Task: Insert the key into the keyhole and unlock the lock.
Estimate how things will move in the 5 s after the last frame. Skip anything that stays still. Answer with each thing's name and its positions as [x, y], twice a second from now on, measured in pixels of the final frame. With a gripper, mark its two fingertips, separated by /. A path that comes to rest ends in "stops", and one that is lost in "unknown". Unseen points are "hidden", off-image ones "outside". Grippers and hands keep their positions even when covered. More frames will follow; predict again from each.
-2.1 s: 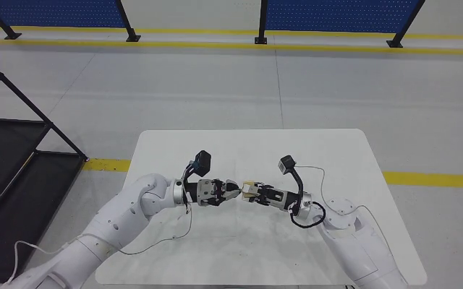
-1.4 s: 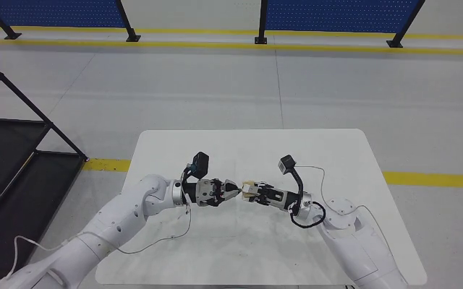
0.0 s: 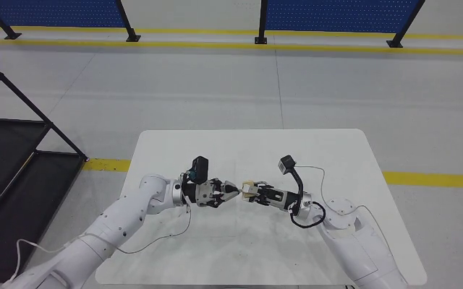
small metal key: [239, 190] [239, 191] [240, 190] [240, 189] [240, 189] [240, 189] [240, 189] hidden hidden hidden [244, 199]
robot's left gripper: [239, 192]/[239, 192] [239, 193]/[239, 194] [239, 191]/[239, 191] [240, 189]/[240, 190] [237, 179]/[238, 194] [213, 163]/[219, 206] [205, 160]/[212, 203] stops
robot's right gripper: [242, 188]/[242, 189] [242, 188]/[242, 189] [242, 188]/[242, 189] [242, 188]/[242, 189] [242, 188]/[242, 189] [242, 188]/[242, 189] [242, 188]/[242, 189] [253, 189]/[254, 190] [256, 198]/[257, 198] [259, 199]/[260, 199] [249, 189]/[277, 203]

